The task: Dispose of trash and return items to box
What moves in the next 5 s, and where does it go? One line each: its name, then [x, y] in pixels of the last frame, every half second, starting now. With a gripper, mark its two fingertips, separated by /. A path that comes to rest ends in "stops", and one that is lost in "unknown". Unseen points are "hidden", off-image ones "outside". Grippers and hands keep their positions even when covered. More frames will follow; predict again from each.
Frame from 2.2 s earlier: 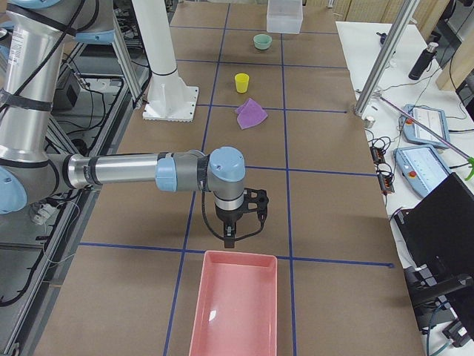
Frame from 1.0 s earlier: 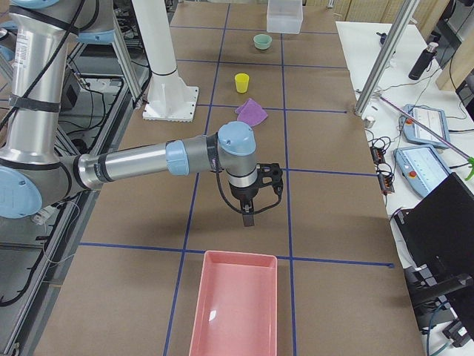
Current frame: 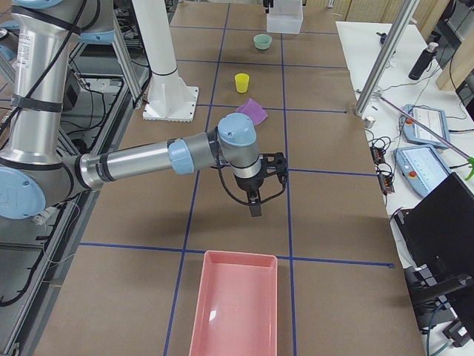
pale green bowl: [262, 42] [262, 42] [263, 42] [265, 42] [267, 35] [274, 20] [279, 13] [282, 15] [284, 18] [284, 22] [284, 23]
robot's left gripper: [270, 9]/[265, 15] [271, 27]/[267, 33] [270, 35]/[266, 41] [266, 41]/[266, 41] [269, 32]/[269, 32] [274, 19]/[274, 19] [283, 1]/[283, 1] outside [286, 10]/[286, 10] [284, 14]/[283, 16] outside/[286, 8]

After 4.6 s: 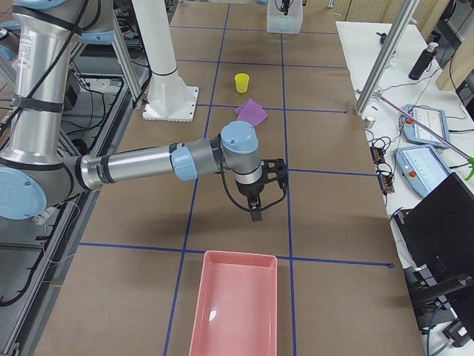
yellow cup: [241, 83] [241, 83] [241, 83] [241, 83] [241, 83] [241, 83] [241, 83] [249, 73] [261, 56] [272, 40] [279, 24]
robot's left gripper: [285, 13]/[283, 16] outside/[287, 6] [285, 1]/[285, 7] [270, 24]/[269, 29] [253, 52]/[252, 58] [244, 69]/[243, 76] [244, 75]/[244, 79] [243, 75]/[243, 76] [252, 61]/[252, 61] [275, 28]/[275, 29] outside

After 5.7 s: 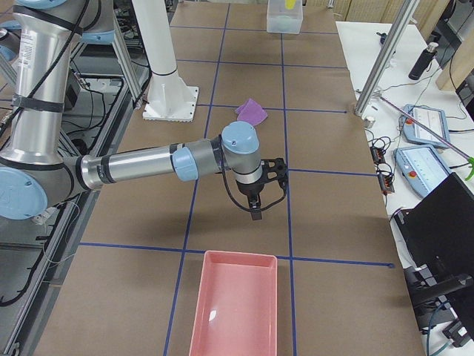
yellow cup: [290, 1] [286, 13] [285, 16] stops
purple cloth: [251, 114] [251, 114] [251, 114] [251, 114] [251, 114] [251, 114] [251, 114] [251, 114] [251, 114] [255, 112] [260, 118]
robot's left gripper: outside [286, 7]/[286, 8] [288, 3]/[284, 9] outside outside outside stops
robot's right gripper: [255, 194]/[258, 218] [255, 193]/[259, 217] [255, 193]/[260, 217] [257, 179]/[260, 202] [259, 134]/[258, 153] [256, 106]/[254, 122] [250, 93]/[247, 106] [251, 95]/[247, 105] [252, 105]/[251, 107] [254, 98]/[253, 99] [265, 106]/[265, 107]

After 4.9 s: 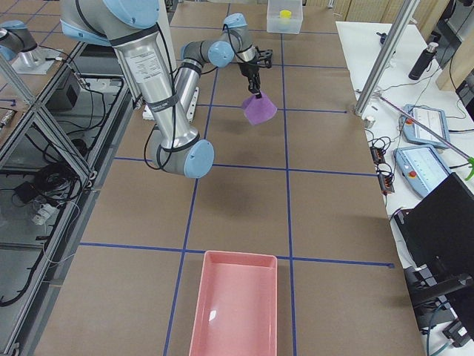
purple cloth: [259, 109] [261, 142] [256, 187] [247, 241] [238, 295] [235, 307] [233, 311] stops
robot's right gripper: [261, 100]/[261, 101] [268, 130]/[268, 131] [261, 174]/[261, 175] [257, 241]/[258, 243] [245, 292]/[246, 294] [238, 301]/[239, 305] [263, 264]/[269, 290] [268, 228]/[271, 256] [256, 234]/[258, 260] [259, 226]/[262, 251] [262, 222]/[266, 248]

